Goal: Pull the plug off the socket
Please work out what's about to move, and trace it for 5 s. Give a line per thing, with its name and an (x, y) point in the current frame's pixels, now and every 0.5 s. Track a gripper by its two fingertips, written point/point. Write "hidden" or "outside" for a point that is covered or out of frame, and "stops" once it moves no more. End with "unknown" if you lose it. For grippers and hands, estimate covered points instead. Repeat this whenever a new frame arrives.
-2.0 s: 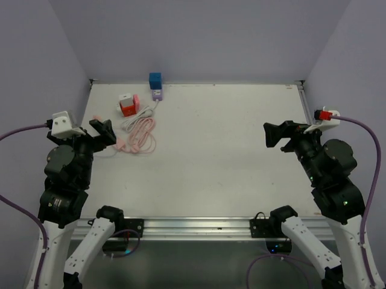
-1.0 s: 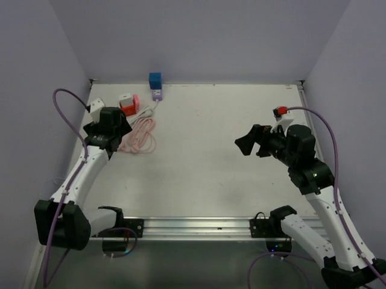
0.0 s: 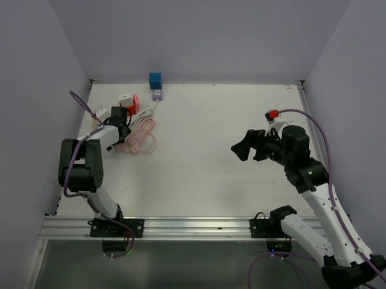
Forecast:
pink power strip: (109, 132) (109, 134) hidden hidden (206, 147) stops
bright blue plug: hidden (101, 129) hidden hidden (209, 143) hidden hidden hidden (209, 143) hidden (204, 139)
salmon charger with cable: (96, 122) (96, 124) hidden hidden hidden hidden hidden hidden hidden hidden (204, 128)
robot's left gripper: (107, 145)/(120, 134) (113, 146)/(120, 141) (143, 161)/(153, 159) (189, 161)/(198, 162) (194, 155)/(214, 159) (194, 148)/(215, 152) (193, 146)/(212, 149) (193, 144)/(211, 146) (196, 145)/(212, 148) (200, 150)/(211, 152) (200, 149)/(205, 149)
robot's right gripper: (232, 147)/(250, 143) (232, 148)/(250, 144) (233, 148)/(250, 144) (235, 150)/(253, 148) (234, 152)/(252, 153) (235, 146)/(254, 148) (230, 151)/(247, 153) (224, 149)/(239, 154) (222, 148)/(236, 152) (219, 147)/(233, 152) (212, 147)/(222, 151)

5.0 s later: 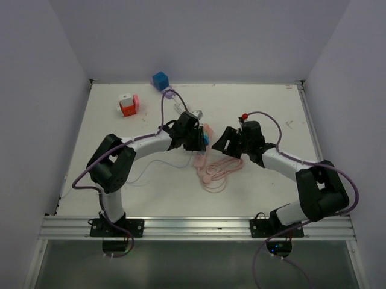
robot's right gripper: (212, 147)/(222, 151) (201, 146)/(210, 150) (201, 146)/(207, 149) (202, 156)/(209, 159) (198, 156)/(205, 159) (199, 156)/(202, 158) (203, 158)/(207, 159) stops

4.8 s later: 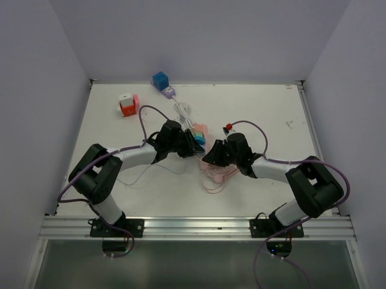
pink power strip: (206, 145) (209, 144) (213, 143) (216, 143) (217, 145) (217, 141) (218, 141) (218, 141) (217, 141) (216, 141) (228, 136)
bright blue plug: (199, 140) (202, 139) (204, 138) (206, 140) (207, 141) (207, 136) (207, 138) (207, 139) (207, 141) (205, 142) (202, 142)
green plug: (198, 134) (202, 133) (205, 132) (207, 134) (207, 137) hidden hidden hidden hidden hidden (218, 128)
salmon charger with cable: (198, 128) (202, 127) (205, 126) (207, 127) (206, 129) (207, 124) hidden hidden hidden hidden (218, 120)
robot's left gripper: (199, 152)/(203, 150) (193, 150)/(197, 147) (188, 151)/(192, 149) (179, 152)/(194, 148) (193, 129)/(206, 137) (201, 134)/(211, 144) (202, 135)/(210, 142) (204, 140)/(210, 145) (206, 141)/(208, 143) (203, 142)/(205, 145) (199, 141)/(201, 143)
robot's right gripper: (205, 159)/(209, 159) (208, 157)/(212, 158) (214, 152)/(218, 154) (214, 155)/(219, 155) (218, 156)/(222, 156) (216, 152)/(221, 151) (217, 153)/(221, 152) (217, 153)/(221, 152) (217, 153)/(221, 152) (217, 153)/(222, 152) (229, 145)/(234, 145)

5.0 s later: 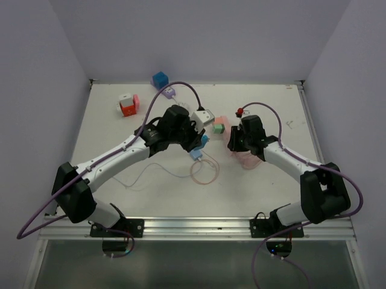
pink power strip: (229, 136) (227, 136) (225, 136) (223, 135) (221, 133) (219, 133) (218, 134) (218, 135) (215, 137) (237, 140) (233, 133)
bright blue plug: (202, 142) (182, 145) (172, 153) stops
green plug: (218, 128) (216, 128) (213, 129) (211, 128) hidden hidden (210, 126) (211, 126) (207, 128) (201, 116) hidden
salmon charger with cable: (218, 120) (215, 120) (211, 121) (209, 120) hidden hidden hidden (208, 116) (204, 119) (230, 122) (223, 116)
robot's left gripper: (199, 141)/(201, 143) (171, 140)/(173, 140) (167, 147)/(179, 148) (167, 133)/(184, 135) (186, 122)/(202, 119) (202, 130)/(218, 123) (202, 131)/(216, 124) (207, 129)/(214, 125) (204, 135)/(210, 130) (197, 126)/(203, 121) (188, 122)/(195, 119)
robot's right gripper: (229, 145)/(234, 145) (228, 143)/(233, 142) (225, 147)/(230, 147) (224, 147)/(228, 146) (223, 144)/(228, 144) (221, 144)/(225, 144) (219, 146)/(224, 146) (220, 146)/(224, 146) (219, 150)/(224, 150) (231, 146)/(236, 148) (233, 143)/(238, 144)

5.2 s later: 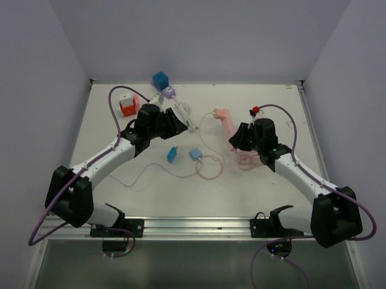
pink power strip: (230, 130) (225, 136) (221, 140) (216, 140) (213, 140) (211, 137) (212, 140) (214, 142) (215, 146) (233, 148) (237, 148)
salmon charger with cable: (219, 114) (212, 121) (207, 126) (203, 126) (198, 126) (197, 121) (201, 122) (205, 124) (207, 128) (196, 123) (177, 135)
robot's left gripper: (179, 130)/(186, 128) (174, 144)/(181, 142) (170, 146)/(186, 144) (178, 127)/(192, 123) (192, 125)/(204, 118) (198, 124)/(202, 121) (199, 129)/(203, 127) (207, 127)/(211, 126) (207, 131)/(212, 131) (197, 123)/(201, 124) (172, 137)/(177, 136)
robot's right gripper: (230, 140)/(235, 141) (227, 147)/(232, 146) (226, 150)/(231, 149) (223, 151)/(228, 150) (217, 150)/(221, 149) (216, 148)/(221, 147) (209, 145)/(222, 144) (206, 139)/(216, 139) (211, 143)/(215, 142) (236, 144)/(241, 145) (233, 143)/(238, 144)

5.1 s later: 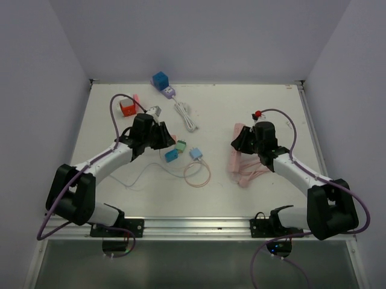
pink power strip: (236, 148) (236, 148) (245, 140) (270, 115) (270, 123) (270, 132) stops
purple power strip: (163, 89) (163, 89) (163, 89) (163, 89) (163, 89) (163, 89) (163, 89) (163, 89) (169, 93) (186, 107) (197, 117)
blue cube adapter: (160, 81) (160, 81) (160, 81) (160, 81) (160, 81) (160, 81) (160, 81) (160, 81) (167, 86) (185, 101) (196, 111)
salmon charger with cable: (171, 140) (168, 149) (168, 150) (168, 150) (168, 150) (168, 150) (168, 150) (168, 150) (168, 150) hidden hidden
robot's left gripper: (169, 143)/(174, 142) (162, 149)/(174, 147) (156, 141)/(174, 139) (145, 141)/(164, 141) (143, 143)/(163, 142) (145, 137)/(164, 136) (144, 123)/(164, 119) (158, 110)/(177, 105) (180, 117)/(194, 114) (201, 133)/(206, 133) (209, 158)/(226, 164)
robot's right gripper: (232, 143)/(237, 144) (231, 144)/(236, 145) (239, 134)/(244, 136) (283, 98)/(288, 102) (277, 120)/(280, 124) (273, 128)/(278, 139) (265, 125)/(277, 139) (238, 136)/(254, 143) (237, 140)/(253, 145) stops

